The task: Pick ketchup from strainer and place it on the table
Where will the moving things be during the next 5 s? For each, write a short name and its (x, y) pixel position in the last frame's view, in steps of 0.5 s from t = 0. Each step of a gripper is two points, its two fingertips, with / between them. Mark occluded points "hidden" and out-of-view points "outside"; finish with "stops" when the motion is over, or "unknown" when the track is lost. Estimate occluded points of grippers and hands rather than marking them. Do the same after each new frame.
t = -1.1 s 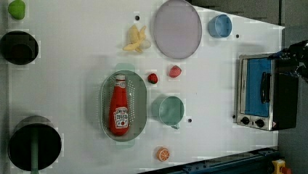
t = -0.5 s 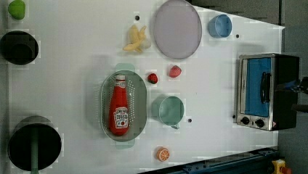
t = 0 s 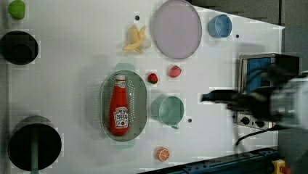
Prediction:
red ketchup bottle: (119, 108) (119, 108) (119, 108) (119, 107) (119, 104) (117, 103) (123, 108) (129, 111) (167, 75) (218, 50) (239, 58)
black robot gripper: (201, 98)/(227, 106) (171, 107)/(190, 113) (140, 116)/(154, 119) (113, 123)/(122, 123) (109, 112)/(120, 112) (110, 110)/(119, 110) (116, 116)/(124, 116) (120, 120)/(133, 121) (156, 79)/(171, 87) (210, 50)/(223, 61) (232, 58)/(245, 67)

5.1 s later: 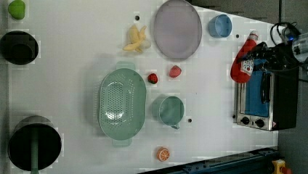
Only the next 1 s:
red ketchup bottle: (244, 60) (225, 71) (207, 77)
black robot gripper: (237, 60)/(250, 69) (218, 73)/(230, 80) (202, 79)/(212, 86)

